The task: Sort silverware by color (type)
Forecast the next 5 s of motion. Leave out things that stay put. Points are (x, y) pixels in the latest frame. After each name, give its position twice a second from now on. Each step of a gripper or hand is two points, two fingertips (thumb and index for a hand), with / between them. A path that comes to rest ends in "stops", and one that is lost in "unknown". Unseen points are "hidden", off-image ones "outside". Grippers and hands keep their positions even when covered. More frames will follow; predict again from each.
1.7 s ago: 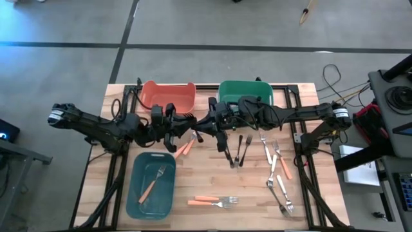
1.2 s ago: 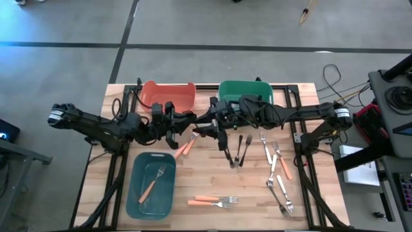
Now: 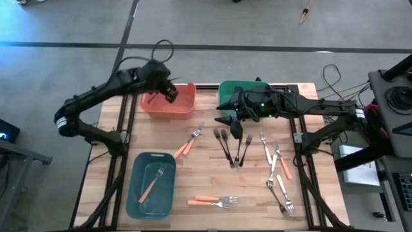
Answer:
black fork: (161, 92) (164, 93) (167, 94) (168, 97) (168, 99) (168, 99) (169, 99) (171, 101) (171, 104) (170, 108) (170, 108)
robot's left gripper: (171, 84)/(171, 84) (171, 86)/(171, 86) (176, 95)/(176, 95) (176, 99)/(176, 99) (176, 100)/(176, 100) (176, 100)/(176, 100) (177, 99)/(177, 99) (177, 102)/(177, 102) (177, 101)/(178, 102) (181, 81)/(182, 84) (185, 94)/(187, 96)
robot's right gripper: (215, 119)/(216, 109) (213, 108)/(216, 100) (216, 94)/(221, 87) (217, 92)/(221, 85) (217, 92)/(221, 85) (217, 92)/(221, 85) (217, 92)/(221, 85) (217, 92)/(221, 85) (217, 92)/(221, 85) (217, 92)/(221, 86) (217, 113)/(221, 108)

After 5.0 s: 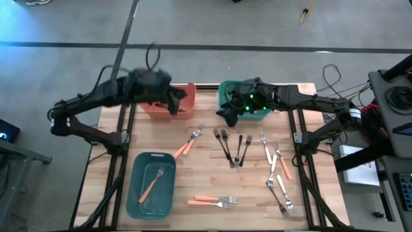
black fork: (246, 150) (246, 150) (246, 150) (246, 150) (246, 150) (245, 150) (245, 150) (242, 145) (221, 127) (207, 111) (206, 111)
robot's left gripper: (185, 94)/(187, 96) (185, 132)/(185, 135) (182, 131)/(182, 134) (181, 129)/(182, 132) (181, 125)/(182, 128) (181, 124)/(182, 127) (182, 123)/(183, 126) (182, 123)/(183, 126) (184, 126)/(184, 129) (193, 111)/(194, 116) (201, 105)/(204, 113)
robot's right gripper: (217, 113)/(221, 108) (225, 144)/(230, 140) (250, 152)/(259, 149) (245, 148)/(253, 148) (241, 149)/(249, 149) (241, 152)/(247, 150) (244, 151)/(244, 151) (244, 146)/(244, 146) (218, 126)/(218, 126) (206, 110)/(206, 110) (205, 112)/(205, 112)

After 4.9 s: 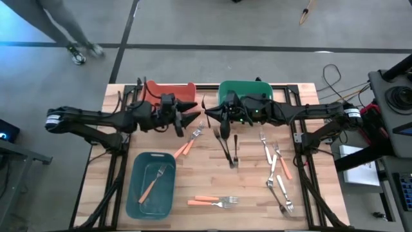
black fork: (206, 111) (206, 111) (206, 111) (206, 110) (205, 108) (202, 105) (195, 99) (178, 89) (169, 92) (170, 94) (171, 99)
hand on the left: outside outside outside (19, 27)/(17, 33) (55, 32)/(55, 40) (45, 19)/(47, 27) (23, 7)/(24, 14) (10, 8)/(8, 17) outside outside outside
robot's left gripper: (199, 105)/(202, 113) (208, 105)/(209, 113) (209, 106)/(210, 109) (209, 107)/(209, 107) (210, 104)/(210, 104) (208, 103)/(208, 103) (200, 94)/(200, 94) (177, 86)/(177, 86) (172, 92)/(172, 92) (172, 94)/(172, 94) (170, 97)/(171, 98)
robot's right gripper: (205, 112)/(205, 112) (205, 113)/(205, 113) (205, 113)/(205, 113) (205, 113)/(205, 113) (205, 113)/(205, 112) (205, 114)/(207, 108) (208, 110)/(211, 103) (211, 108)/(214, 101) stops

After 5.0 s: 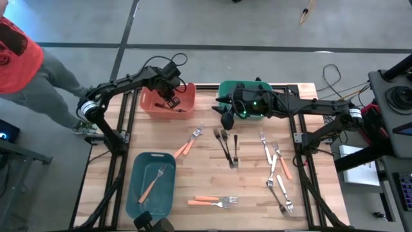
black fork: (171, 99) (174, 104) (176, 108) hidden (176, 108) stops
white-handled fork: (266, 148) (266, 148) (266, 148) (266, 148) (266, 148) (266, 148) (266, 148) (266, 148) (265, 149) (260, 148) (249, 137)
robot's left gripper: (170, 97)/(171, 98) (171, 92)/(174, 94) (190, 92)/(191, 95) (193, 114)/(194, 118) (183, 120)/(184, 123) (182, 119)/(182, 122) (178, 102)/(180, 105) (172, 89)/(174, 93) stops
robot's right gripper: (213, 107)/(216, 100) (213, 105)/(216, 99) (209, 108)/(213, 103) (205, 119)/(209, 116) (236, 140)/(242, 137) (258, 148)/(264, 145) (262, 148)/(267, 144) (262, 149)/(267, 146) (261, 149)/(262, 148) (256, 147)/(257, 147) (247, 142)/(248, 142)

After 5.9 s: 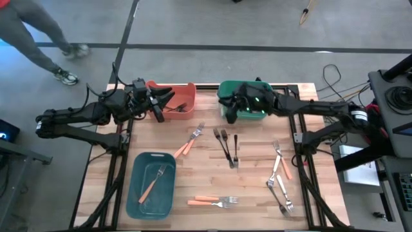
white-handled fork: (225, 106) (232, 103) (237, 103) (240, 103) stops
robot's left gripper: (173, 89)/(175, 92) (173, 89)/(175, 92) (173, 90)/(175, 93) (173, 90)/(175, 93) (173, 94)/(175, 96) (179, 110)/(181, 113) (187, 132)/(189, 135) (184, 145)/(186, 147) (188, 143)/(190, 145) (182, 141)/(184, 144) (183, 140)/(187, 145)
robot's right gripper: (219, 100)/(220, 99) (240, 94)/(240, 93) (241, 97)/(241, 96) (239, 97)/(240, 94) (240, 90)/(241, 88) (237, 90)/(239, 89) (233, 114)/(234, 113) (234, 121)/(235, 120) stops

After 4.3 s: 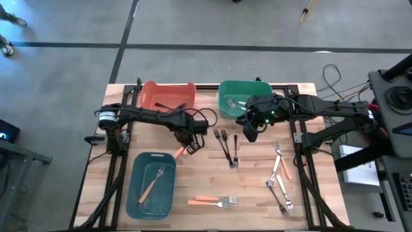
orange-handled fork: (187, 144) (187, 144) (187, 144) (187, 144) (186, 144) (185, 143) (186, 142) (191, 136) (192, 120) (184, 120) (162, 153)
robot's left gripper: (184, 141)/(185, 143) (183, 140)/(186, 144) (180, 141)/(184, 146) (183, 143)/(186, 147) (180, 143)/(184, 148) (183, 145)/(184, 147) (184, 145)/(184, 146) (189, 139)/(190, 140) (194, 118)/(195, 119) (184, 121)/(184, 122) (162, 167)/(163, 168)
robot's right gripper: (236, 122)/(237, 120) (236, 122)/(237, 120) (236, 122)/(237, 120) (236, 122)/(237, 120) (236, 121)/(237, 119) (236, 121)/(237, 119) (236, 121)/(237, 119) (236, 121)/(237, 119) (230, 118)/(231, 116) stops

